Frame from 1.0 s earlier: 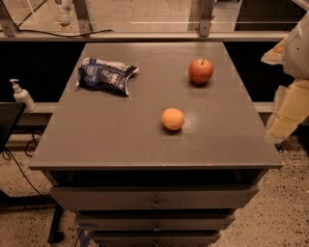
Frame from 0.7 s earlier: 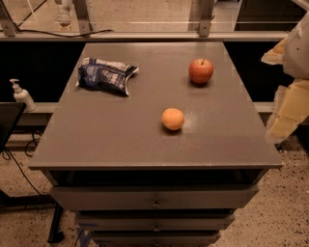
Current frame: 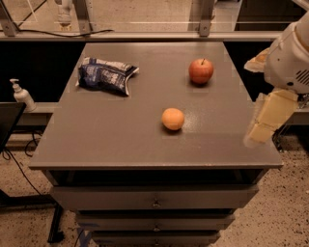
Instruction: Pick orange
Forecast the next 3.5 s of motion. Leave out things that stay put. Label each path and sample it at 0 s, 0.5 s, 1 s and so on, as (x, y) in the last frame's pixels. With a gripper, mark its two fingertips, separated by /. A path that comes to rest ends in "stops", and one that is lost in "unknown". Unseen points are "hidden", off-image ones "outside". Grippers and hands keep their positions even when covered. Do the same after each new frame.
robot gripper: (248, 144)/(245, 67) (234, 145)/(235, 70) (221, 146)/(225, 74) (194, 141)/(205, 75) (170, 139)/(185, 81) (166, 135)/(178, 92) (162, 131)/(171, 103) (160, 129)/(167, 110)

